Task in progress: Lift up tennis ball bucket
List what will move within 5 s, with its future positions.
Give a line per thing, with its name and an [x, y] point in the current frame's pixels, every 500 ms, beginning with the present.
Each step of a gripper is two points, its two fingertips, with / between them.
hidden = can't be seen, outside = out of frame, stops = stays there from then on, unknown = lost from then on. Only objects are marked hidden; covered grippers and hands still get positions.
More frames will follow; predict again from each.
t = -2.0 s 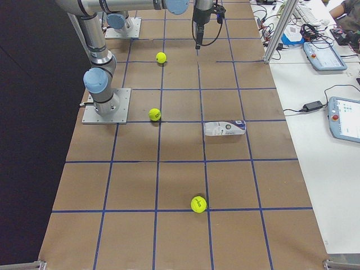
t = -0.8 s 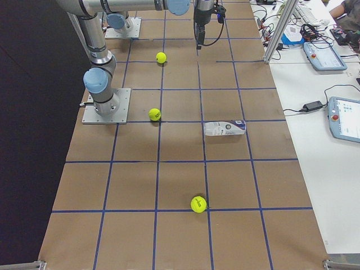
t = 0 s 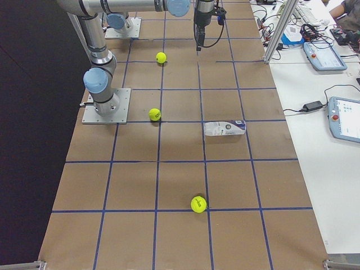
robot's right gripper: [198, 39]/[198, 51] [198, 39]/[198, 51] [197, 39]/[198, 51] [197, 39]/[198, 51] [198, 39]/[198, 51] [198, 39]/[198, 51] [198, 39]/[198, 51] [199, 41]/[199, 52] [201, 42]/[202, 53] [214, 56]/[215, 67] [227, 94]/[227, 107]

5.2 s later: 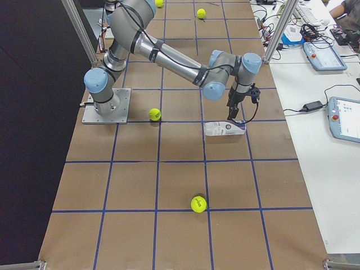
clear tennis ball can: [225, 128] [225, 128] [225, 128] [226, 118] [229, 98] [226, 75] [214, 51] [206, 46] [205, 46] [204, 46] [201, 46]
robot's right gripper: [229, 107]/[229, 120] [227, 122]/[228, 134] [224, 123]/[224, 136] [224, 120]/[225, 130] [229, 98]/[233, 107] [222, 62]/[231, 67] [207, 47]/[217, 48] [200, 44]/[211, 44] [195, 40]/[208, 40] [197, 39]/[209, 38] [205, 41]/[219, 44]

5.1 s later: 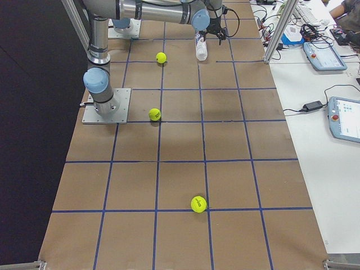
clear tennis ball can: [201, 46] [201, 46] [202, 46] [202, 46] [202, 45] [202, 44] [209, 36] [217, 28] [222, 26] [222, 31] [221, 33]
robot's left gripper: outside [202, 5]/[205, 7] [204, 22]/[205, 22] [200, 34]/[201, 31] [201, 37]/[202, 34] [203, 33]/[203, 33] [206, 21]/[206, 21] [216, 14]/[216, 14] [221, 17]/[221, 18] [220, 26]/[220, 26] [219, 28]/[219, 28]
robot's right gripper: [205, 40]/[219, 44] [199, 33]/[211, 41] [193, 34]/[200, 45] [193, 31]/[193, 44] [192, 33]/[191, 45] [191, 33]/[190, 45] stops

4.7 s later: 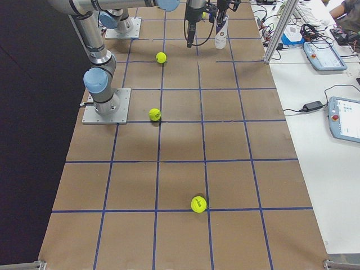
robot's left gripper: [220, 26]/[219, 27] [219, 28]/[218, 29] [219, 19]/[215, 26] [206, 1]/[202, 9] outside outside stops
robot's right gripper: [190, 36]/[189, 47] [190, 36]/[189, 47] [197, 36]/[196, 47] stops

